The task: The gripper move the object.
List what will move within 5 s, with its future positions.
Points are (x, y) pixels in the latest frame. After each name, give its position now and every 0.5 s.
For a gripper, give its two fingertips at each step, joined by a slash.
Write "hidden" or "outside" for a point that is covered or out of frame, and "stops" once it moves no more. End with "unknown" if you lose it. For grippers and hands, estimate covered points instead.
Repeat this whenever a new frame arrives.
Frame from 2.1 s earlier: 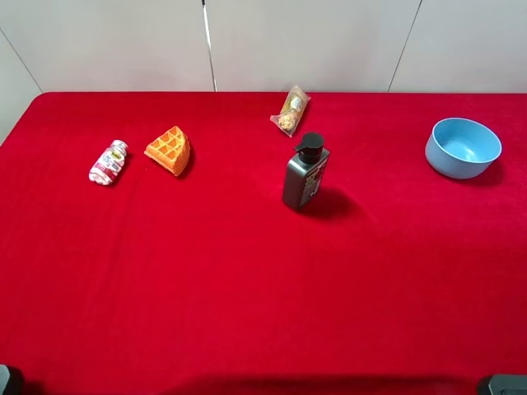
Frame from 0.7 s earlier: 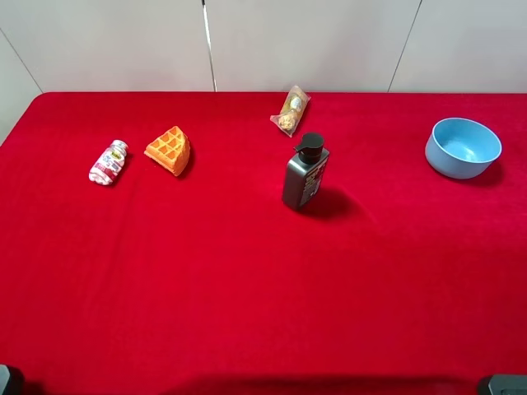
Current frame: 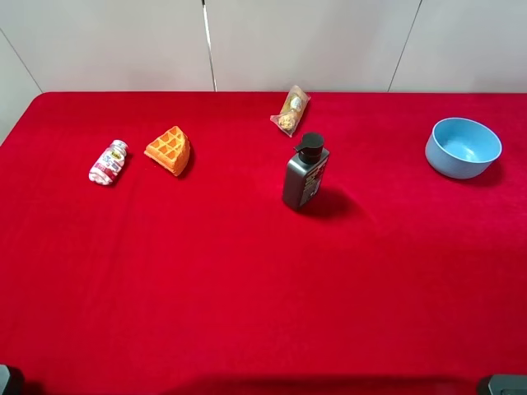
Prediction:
light blue bowl: (463, 148) (463, 148) (463, 148) (463, 148) (463, 148) (464, 149) (465, 149) (466, 148) (480, 130) (473, 102) (454, 65)
black robot gripper: outside (507, 84)/(525, 93) (489, 104)/(525, 112) (474, 131)/(525, 139) (478, 153)/(522, 160) (482, 158)/(508, 164) (486, 162)/(495, 167) (487, 162)/(493, 167) (501, 146)/(507, 151) (497, 117)/(504, 121) (481, 80)/(489, 82)

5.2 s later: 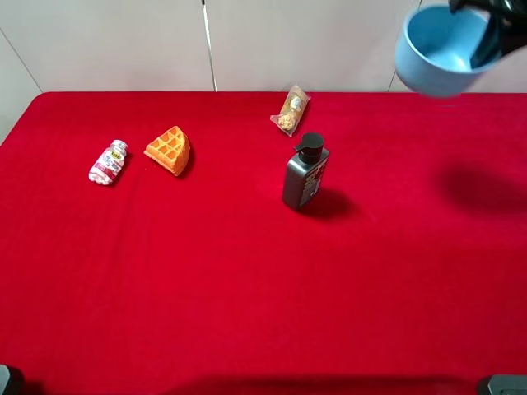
light blue bowl: (447, 50) (387, 39) (305, 66) (256, 97) (238, 121) (221, 145) (216, 163) (222, 174) (226, 180) (231, 186) (232, 188)
black robot gripper: (474, 65)/(483, 67) (416, 54)/(424, 54) (339, 77)/(346, 74) (291, 103)/(298, 98) (272, 124)/(278, 119) (253, 145)/(258, 140) (246, 159)/(251, 154) (248, 169)/(255, 163) (246, 177)/(262, 163) (244, 185)/(270, 162) (240, 181)/(271, 156)

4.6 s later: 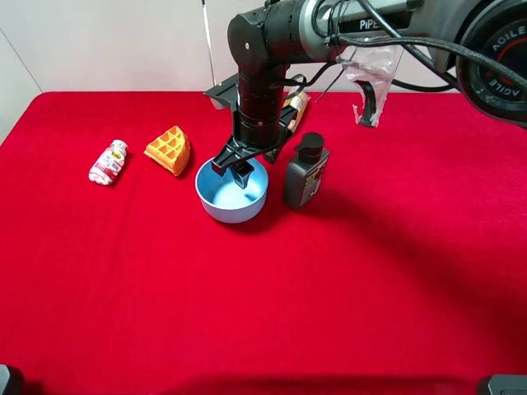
black robot gripper: (243, 188)/(273, 162) (239, 178)/(270, 153) (229, 153)/(270, 127) (214, 122)/(271, 97) (225, 120)/(287, 95) (264, 119)/(330, 88) (333, 116)/(414, 86) (408, 112)/(508, 86) outside outside outside

